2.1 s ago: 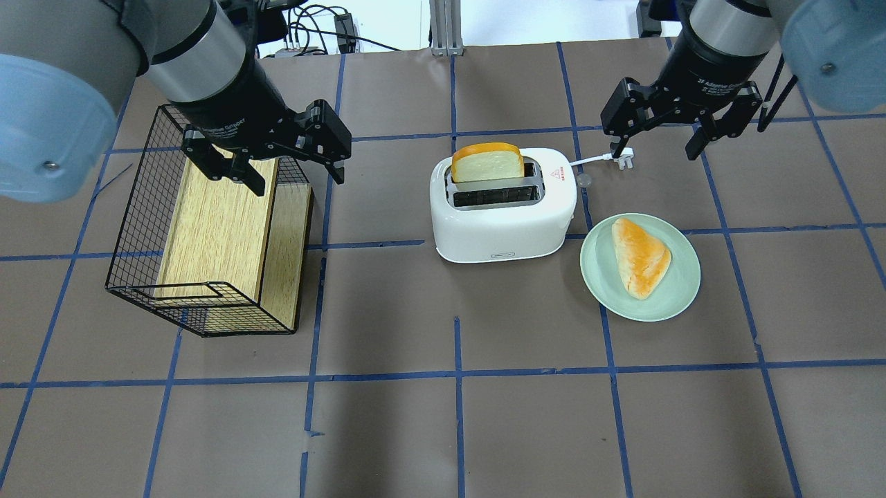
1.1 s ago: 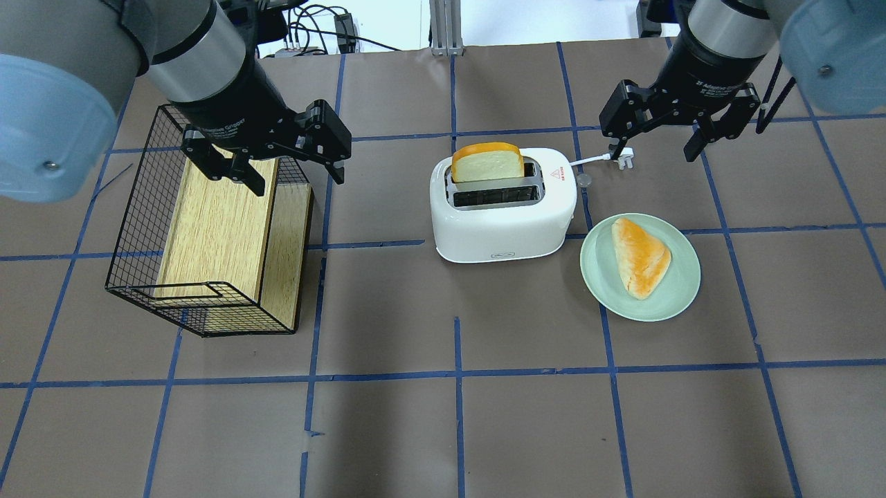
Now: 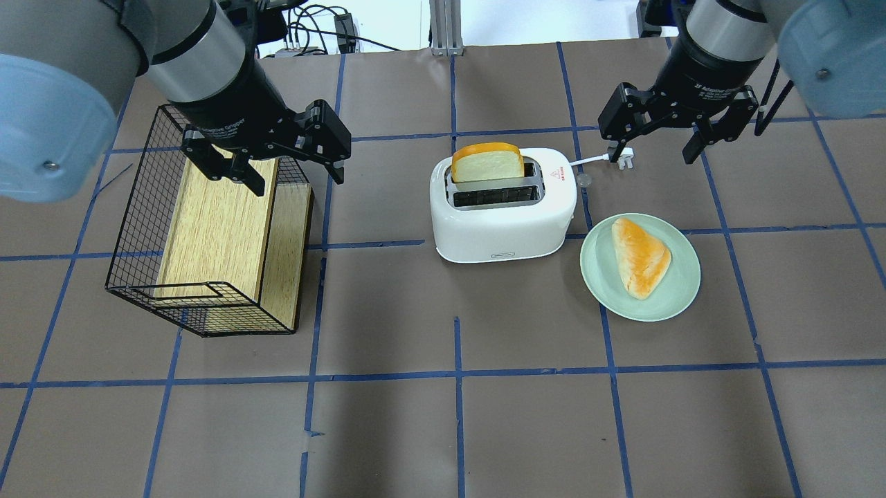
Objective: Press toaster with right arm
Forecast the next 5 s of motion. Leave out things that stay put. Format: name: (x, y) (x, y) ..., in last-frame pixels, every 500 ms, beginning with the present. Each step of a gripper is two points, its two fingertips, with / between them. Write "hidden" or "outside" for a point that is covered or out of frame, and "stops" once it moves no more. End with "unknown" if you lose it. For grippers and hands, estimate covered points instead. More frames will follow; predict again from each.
robot's right gripper: (615, 156)/(683, 158) (614, 158)/(683, 160) (614, 158)/(682, 160) (614, 158)/(682, 159) (618, 161)/(684, 155) (622, 165)/(670, 138) (623, 164)/(643, 129) (625, 166)/(626, 161) (619, 178)/(619, 174) (611, 171)/(611, 168) (603, 188)/(603, 184)

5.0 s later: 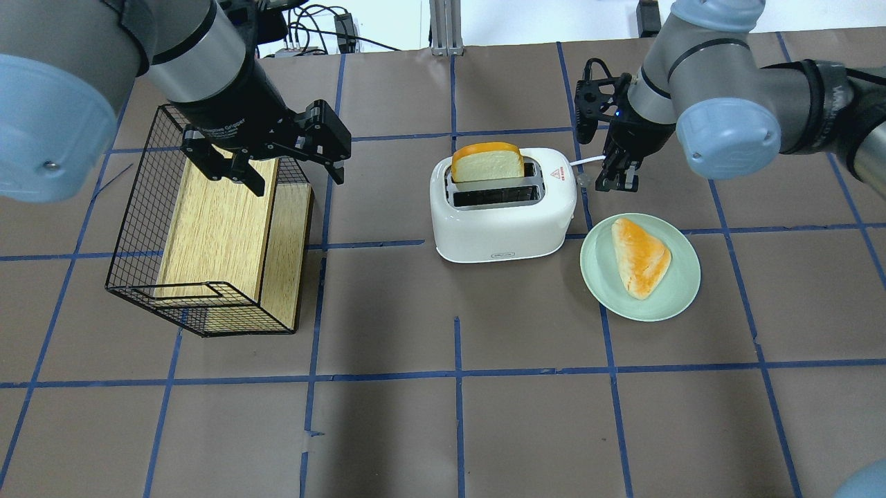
robot's right gripper: (603, 187)/(603, 183) (603, 196)/(603, 192) (602, 206)/(602, 203) (596, 206)/(596, 202) (584, 204)/(583, 199) (582, 213)/(581, 206) (582, 218)/(581, 211) (582, 221)/(580, 214) (581, 223)/(580, 215) stops

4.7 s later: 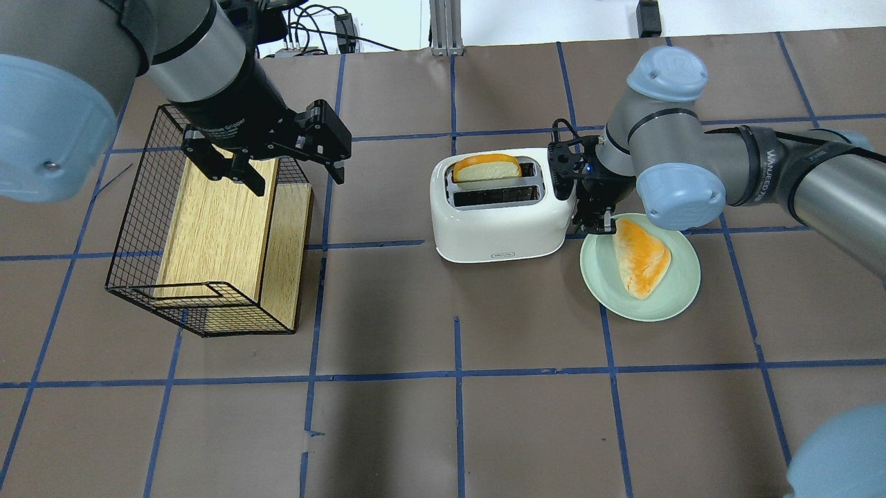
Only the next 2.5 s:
robot's right gripper: (582, 229)/(580, 220) (583, 227)/(581, 218) (592, 209)/(591, 197) (610, 216)/(614, 174) (623, 214)/(671, 175) (633, 208)/(706, 195)

